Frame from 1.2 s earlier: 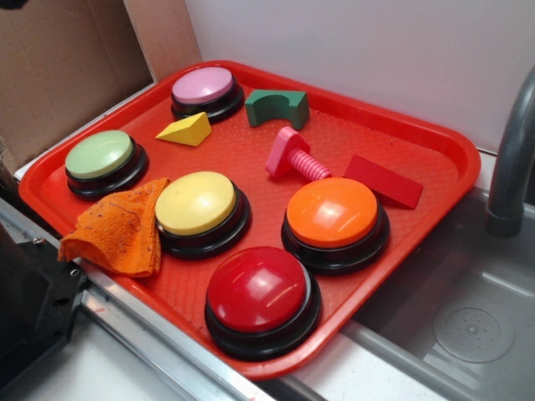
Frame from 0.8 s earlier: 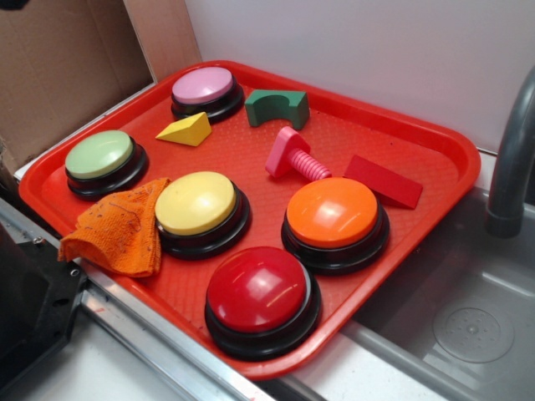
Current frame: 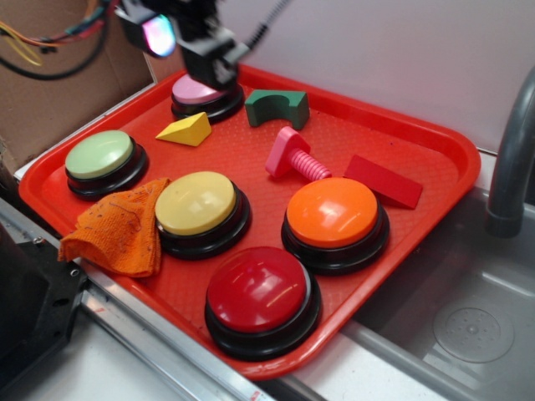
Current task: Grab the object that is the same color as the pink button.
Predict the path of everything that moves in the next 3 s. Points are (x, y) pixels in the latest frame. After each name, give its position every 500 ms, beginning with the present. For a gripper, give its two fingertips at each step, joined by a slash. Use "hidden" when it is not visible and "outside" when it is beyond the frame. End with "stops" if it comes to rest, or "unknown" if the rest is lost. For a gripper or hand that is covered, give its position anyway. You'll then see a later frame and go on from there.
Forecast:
pink toy bolt: (295, 156) (295, 156) (295, 156) (304, 152) (287, 122) (263, 86) (239, 50)
robot's right gripper: (169, 60)/(218, 82) (251, 111)/(308, 135) (262, 136)/(320, 158) (256, 149)/(311, 169) (269, 155)/(303, 166) (271, 150)/(294, 159) (237, 82)/(258, 90)

